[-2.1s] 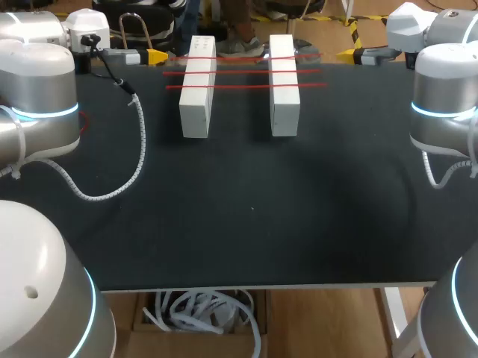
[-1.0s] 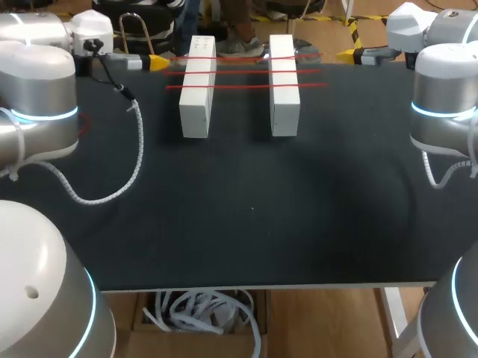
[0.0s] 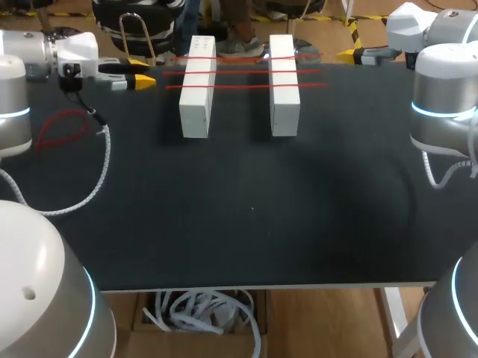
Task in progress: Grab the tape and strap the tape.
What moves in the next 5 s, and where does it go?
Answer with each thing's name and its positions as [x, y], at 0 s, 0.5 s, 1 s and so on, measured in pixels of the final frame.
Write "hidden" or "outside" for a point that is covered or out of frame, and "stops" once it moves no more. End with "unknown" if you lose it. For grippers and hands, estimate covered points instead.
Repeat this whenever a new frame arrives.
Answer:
robot's left gripper: [146, 74] [153, 75] [160, 79] [160, 81] [161, 83] [164, 85] stops

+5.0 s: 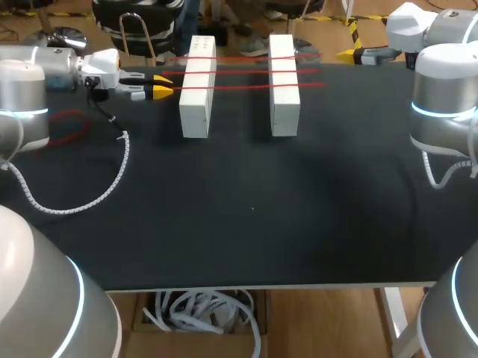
red zip tie: [245, 87] [245, 87] [245, 87] [246, 80] [248, 74] [257, 66] [270, 49] [276, 47] [281, 45] [296, 36] [300, 34]
robot's left gripper: [167, 87] [168, 88] [169, 88] [170, 84] [174, 61] [186, 46] [199, 34] [205, 28] [206, 27] [221, 17] [231, 15]

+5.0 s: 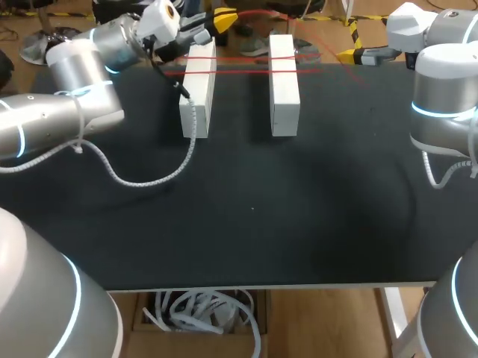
red zip tie: [300, 34] [312, 28] [318, 25] [320, 24] [319, 30] [318, 24] [317, 15] [315, 5] [315, 4] [321, 13] [321, 21]
robot's left gripper: [231, 15] [241, 16] [245, 13] stops
robot's right gripper: [361, 39] [361, 39] [361, 39] [361, 39] [361, 39] [361, 39] [365, 25] [372, 22] [368, 27] [369, 38] [371, 52]

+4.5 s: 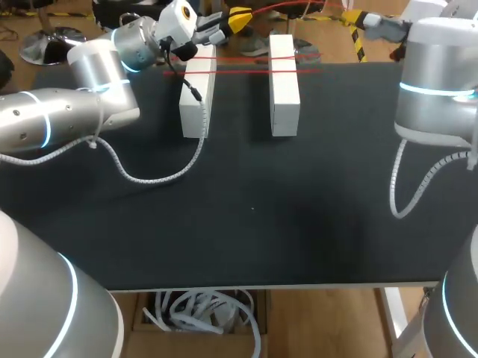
red zip tie: [321, 13] [321, 21] [320, 29] [320, 32] [321, 31] [323, 28] [321, 30] [323, 28] [323, 28] [323, 30] [326, 24]
robot's right gripper: [369, 38] [371, 52] [372, 46] [366, 50] [361, 52] [381, 42] [384, 38] [383, 39] [379, 35] [383, 38] [386, 39]

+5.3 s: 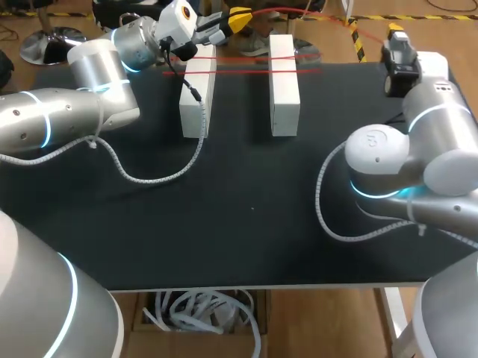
red zip tie: [326, 24] [327, 23] [329, 21] [328, 22] [328, 22] [330, 20] [334, 17] [338, 15] [341, 13] [345, 9] [347, 10]
robot's left gripper: [246, 14] [246, 14] [246, 14] [246, 15] [242, 14] [249, 12] [250, 10] [268, 14] [274, 15] [279, 8] [281, 18]

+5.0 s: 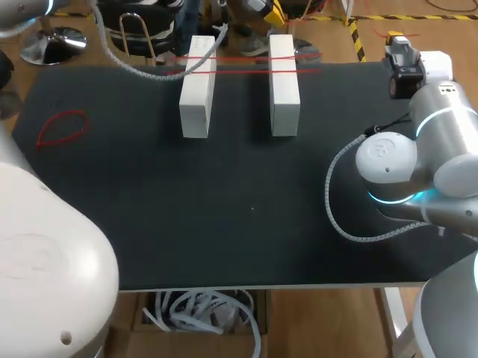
red zip tie: [347, 10] [352, 9] [356, 10] [357, 12] [358, 13] [371, 21] [370, 40] [368, 37] [361, 34] [355, 37] [348, 38]
robot's left gripper: [281, 18] [288, 18] [294, 12] [299, 12] stops
robot's right gripper: [391, 39] [391, 39] [391, 39] [391, 39] [391, 39] [414, 39] [421, 23] [421, 11] [410, 2] [392, 3] [369, 6]

